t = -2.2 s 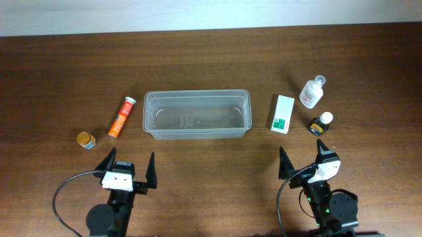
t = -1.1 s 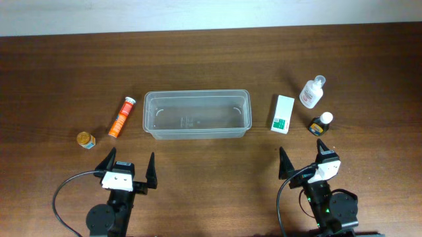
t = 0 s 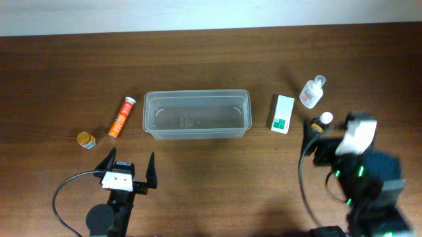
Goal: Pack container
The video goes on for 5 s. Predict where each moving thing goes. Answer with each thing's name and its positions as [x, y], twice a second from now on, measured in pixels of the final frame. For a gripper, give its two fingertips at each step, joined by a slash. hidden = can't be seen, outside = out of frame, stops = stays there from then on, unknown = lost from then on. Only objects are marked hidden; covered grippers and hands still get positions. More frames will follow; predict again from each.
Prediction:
white plastic bottle: [312, 92] [312, 92] [312, 92] [312, 92] [312, 93] [311, 91] [309, 78] [267, 82] [238, 94] [236, 105] [235, 107]
robot's right gripper: [305, 123]/[344, 121] [326, 66]/[364, 72] [307, 76]/[339, 76] [300, 86]/[330, 82] [302, 92]/[320, 89] [308, 90]/[314, 89] [312, 75]/[319, 75] [265, 64]/[271, 65] [229, 86]/[236, 83] [228, 99]/[235, 98] [227, 102]/[234, 101]

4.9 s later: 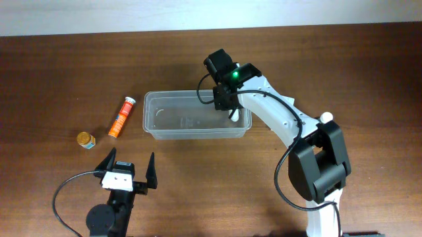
dark bottle with white cap: [320, 124] [320, 124] [320, 124] [320, 124] [320, 124] [320, 124] [320, 123] [319, 123] [315, 107] hidden hidden
robot's right gripper: [227, 103]/[234, 102] [226, 102]/[235, 101] [224, 102]/[242, 101] [256, 80]/[282, 81] [322, 94]/[348, 102] [307, 115]/[330, 117] [306, 128]/[324, 129] [311, 122]/[318, 123] [316, 114]/[323, 115] [262, 92]/[269, 91] [218, 109]/[225, 105]

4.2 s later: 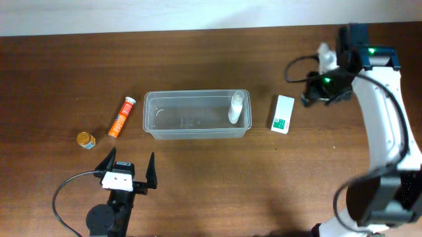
dark bottle with white cap: [312, 96] hidden hidden hidden hidden hidden hidden hidden [218, 106] stops
robot's right gripper: [306, 97]/[313, 97] [238, 97]/[245, 94] [214, 116]/[220, 112] [216, 117]/[222, 113] [212, 111]/[219, 108] [214, 111]/[221, 109] [212, 113]/[225, 109] [211, 109]/[226, 105] [215, 86]/[233, 81] [284, 83]/[306, 85] [275, 110]/[297, 112]

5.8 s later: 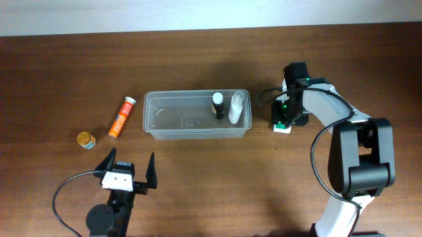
robot's right gripper: [274, 122]/[289, 123] [277, 120]/[293, 121] [281, 94]/[302, 94] [272, 109]/[297, 107] [277, 114]/[293, 113] [279, 116]/[291, 116] [282, 106]/[296, 105] [279, 111]/[296, 109] [278, 122]/[292, 120] [280, 124]/[290, 123] [283, 96]/[294, 95]

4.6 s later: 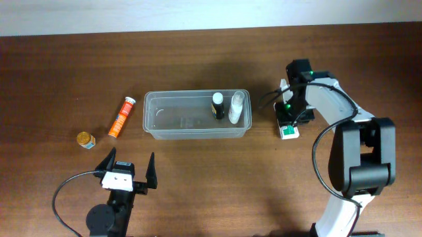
white and green box: [287, 120] hidden hidden hidden hidden [217, 112] hidden hidden [223, 121] stops
robot's right gripper: [281, 125]/[291, 124] [274, 87]/[285, 84] [215, 109]/[223, 100] [203, 114]/[208, 107] [203, 116]/[209, 103] [204, 117]/[209, 104] [211, 127]/[217, 114] [209, 130]/[216, 123] [223, 132]/[232, 127] [219, 128]/[228, 124] [214, 130]/[223, 126]

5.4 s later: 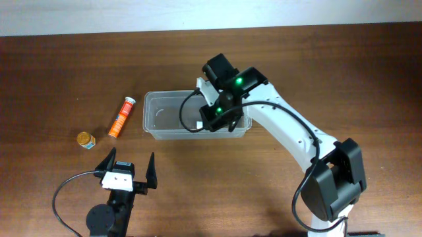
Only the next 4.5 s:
white and green box: [214, 124] [189, 130] stops
robot's left gripper: [117, 149]/[152, 154] [117, 149]/[152, 154] [116, 149]/[152, 154] [117, 149]/[152, 154] [117, 149]/[152, 154] [117, 149]/[152, 154] [111, 150]/[147, 153] [85, 145]/[125, 141] [92, 111]/[127, 108] [104, 111]/[133, 110]
robot's right gripper: [204, 128]/[212, 124] [188, 130]/[196, 124] [191, 131]/[198, 126] [231, 101]/[247, 95] [297, 76]/[330, 79] [329, 69]/[362, 78] [332, 70]/[366, 78] stops

